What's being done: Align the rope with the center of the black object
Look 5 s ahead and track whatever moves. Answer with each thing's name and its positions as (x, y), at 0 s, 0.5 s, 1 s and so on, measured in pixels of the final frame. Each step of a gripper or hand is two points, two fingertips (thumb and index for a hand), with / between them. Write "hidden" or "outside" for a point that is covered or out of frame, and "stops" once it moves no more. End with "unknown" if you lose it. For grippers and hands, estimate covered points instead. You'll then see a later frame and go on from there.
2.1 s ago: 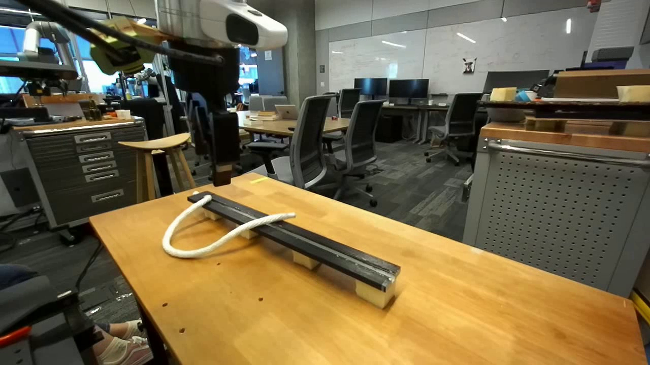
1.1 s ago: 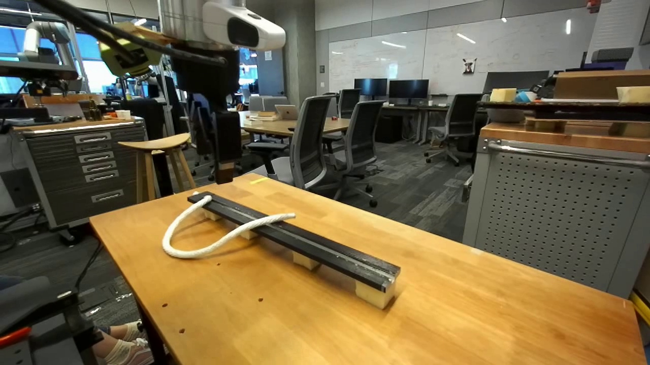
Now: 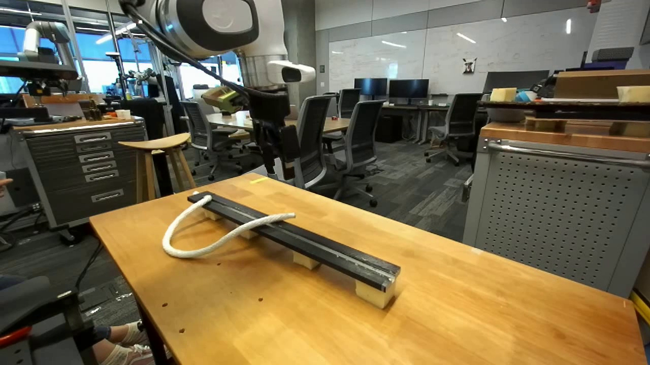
white rope: (214, 232) (214, 232) (214, 232) (214, 232) (214, 232) (214, 232) (214, 232) (214, 232) (216, 232) (230, 233) (250, 232)
human hand: (2, 179)/(12, 180) (12, 182)/(24, 182) (16, 175)/(30, 174) (15, 91)/(23, 98) (12, 121)/(23, 125) (10, 123)/(19, 122) (6, 122)/(14, 122) (7, 123)/(16, 122) (6, 125)/(14, 125) outside outside
gripper: (290, 179)/(271, 168) (296, 180)/(276, 171) (298, 187)/(279, 179) (300, 187)/(281, 179) (294, 194)/(277, 186) (291, 220)/(275, 210) (288, 222)/(272, 213) (279, 220)/(272, 215) (279, 220)/(277, 218) (294, 222)/(292, 220) (315, 226)/(313, 224)

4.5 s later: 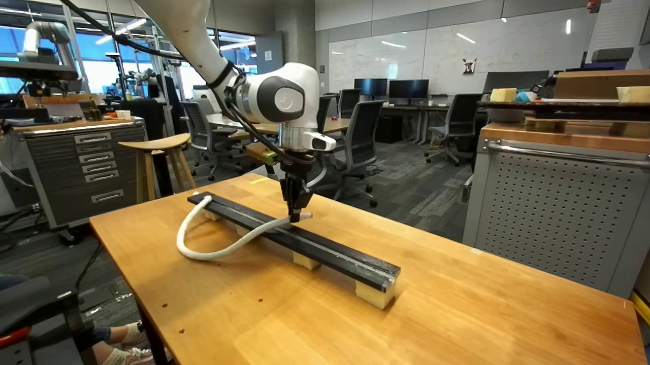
white rope: (231, 233) (251, 232) (272, 231) (291, 230) (291, 233) (289, 237) (295, 229) (291, 232) stops
gripper: (295, 222)/(293, 221) (316, 226)/(315, 225) (341, 229)/(339, 228) (362, 243)/(361, 240) (359, 244)/(359, 242) (358, 248)/(358, 245) (370, 253)/(370, 249) (362, 266)/(363, 262) stops

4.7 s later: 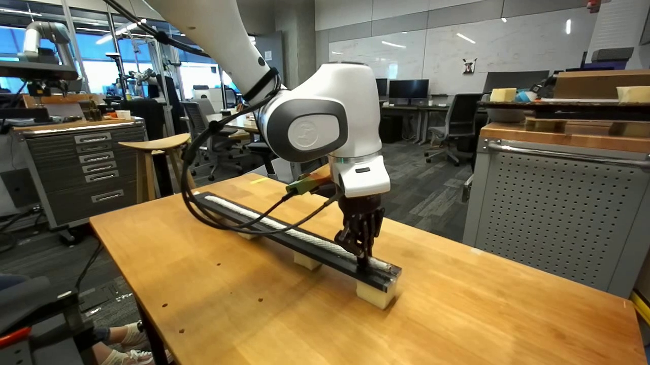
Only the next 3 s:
gripper: (364, 265)/(366, 262) (362, 267)/(365, 264) (360, 269)/(368, 260) (353, 273)/(374, 249) (349, 253)/(366, 228) (321, 217)/(326, 197) (274, 216)/(270, 200)

